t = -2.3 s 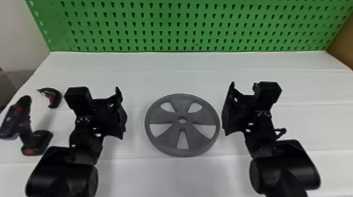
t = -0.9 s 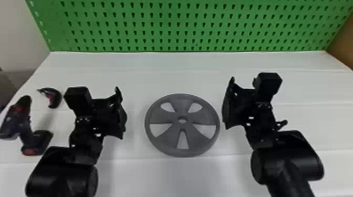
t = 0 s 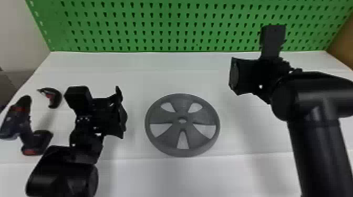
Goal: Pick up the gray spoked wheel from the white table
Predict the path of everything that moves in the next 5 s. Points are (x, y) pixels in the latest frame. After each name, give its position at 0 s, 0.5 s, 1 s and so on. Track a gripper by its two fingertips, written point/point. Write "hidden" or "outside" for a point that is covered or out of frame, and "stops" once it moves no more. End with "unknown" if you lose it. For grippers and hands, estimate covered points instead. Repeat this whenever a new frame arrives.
robot's right gripper: (236, 65)/(256, 65) (237, 67)/(257, 67) (241, 69)/(261, 68) (247, 74)/(267, 73) (242, 87)/(260, 87) (237, 100)/(254, 100) (237, 110)/(254, 109) (239, 116)/(256, 114) (239, 120)/(256, 118) (232, 122)/(249, 118) (217, 124)/(232, 118)

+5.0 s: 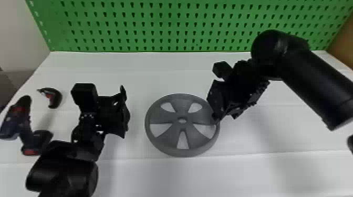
robot's right gripper: (217, 124)/(232, 118) (212, 126)/(227, 120) (213, 129)/(228, 124) (213, 130)/(228, 126) (221, 129)/(237, 125) (217, 126)/(233, 121) (205, 122)/(223, 123) (205, 124)/(223, 125) (205, 123)/(223, 125) (208, 126)/(226, 128) (208, 128)/(226, 130)

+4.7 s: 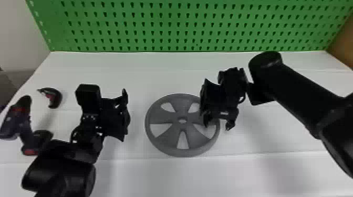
gray spoked wheel: (183, 124) (183, 124) (183, 124) (183, 124) (183, 125) (184, 125) (184, 123) (183, 115) (187, 101) (188, 83) (190, 65)
robot's right gripper: (208, 127)/(226, 129) (209, 128)/(226, 131) (209, 131)/(226, 134) (210, 131)/(225, 134) (215, 134)/(221, 135) (219, 133)/(222, 134) (218, 133)/(221, 133) (217, 125)/(220, 125) (221, 112)/(224, 113) (233, 93)/(235, 93) (226, 68)/(229, 69)

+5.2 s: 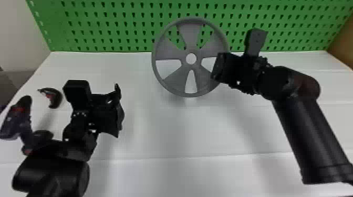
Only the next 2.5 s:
gray spoked wheel: (191, 57) (191, 62) (191, 66) (192, 69) (192, 71) (192, 72)
robot's left gripper: (87, 85)/(118, 87) (83, 82)/(115, 83) (80, 81)/(113, 81) (82, 81)/(114, 81) (79, 80)/(111, 80) (77, 80)/(110, 79)
robot's right gripper: (223, 68)/(225, 69) (225, 66)/(228, 66) (228, 72)/(230, 73) (227, 74)/(230, 74) (225, 75)/(228, 76) (230, 73)/(233, 74)

